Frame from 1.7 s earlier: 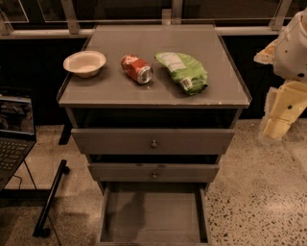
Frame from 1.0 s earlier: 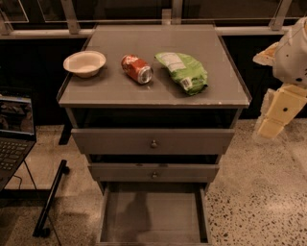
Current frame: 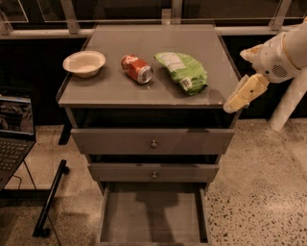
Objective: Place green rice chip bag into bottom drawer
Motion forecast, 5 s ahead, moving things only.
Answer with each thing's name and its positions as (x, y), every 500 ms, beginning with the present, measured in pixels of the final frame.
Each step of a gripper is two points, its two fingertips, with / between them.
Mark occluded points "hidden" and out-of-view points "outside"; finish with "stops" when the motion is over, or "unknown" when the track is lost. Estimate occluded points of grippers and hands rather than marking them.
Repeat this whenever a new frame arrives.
robot gripper: (227, 109)/(241, 54) (227, 108)/(242, 53) (219, 100)/(234, 52) (208, 90)/(222, 51) (198, 80)/(211, 50) (188, 82)/(202, 52) (178, 84)/(194, 54) (180, 81)/(189, 63) (181, 79)/(186, 69) (181, 77)/(185, 72) (183, 79)/(187, 73)

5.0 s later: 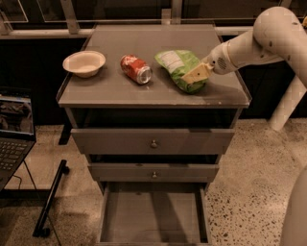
green rice chip bag: (183, 70) (189, 70) (194, 77) (198, 89) (202, 99) (205, 108) (208, 117) (206, 150) (202, 174) (200, 191) (200, 195)
robot gripper: (183, 79)/(187, 73) (194, 79)/(197, 70) (201, 90)/(205, 78) (205, 106)/(211, 91) (206, 118)/(213, 103) (206, 127)/(214, 114) (206, 136)/(214, 125) (203, 170)/(213, 160) (202, 193)/(210, 184) (201, 208)/(208, 200) (200, 209)/(206, 203)

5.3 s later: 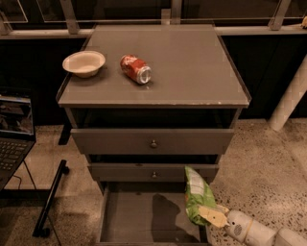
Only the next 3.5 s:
green rice chip bag: (200, 197) (194, 204) (188, 209) (184, 212) (182, 213) (181, 214) (180, 214) (178, 218)
robot gripper: (199, 210)/(205, 204) (193, 212)/(199, 208) (188, 214)/(193, 211) (183, 214)/(188, 212) (180, 215)/(185, 212) stops

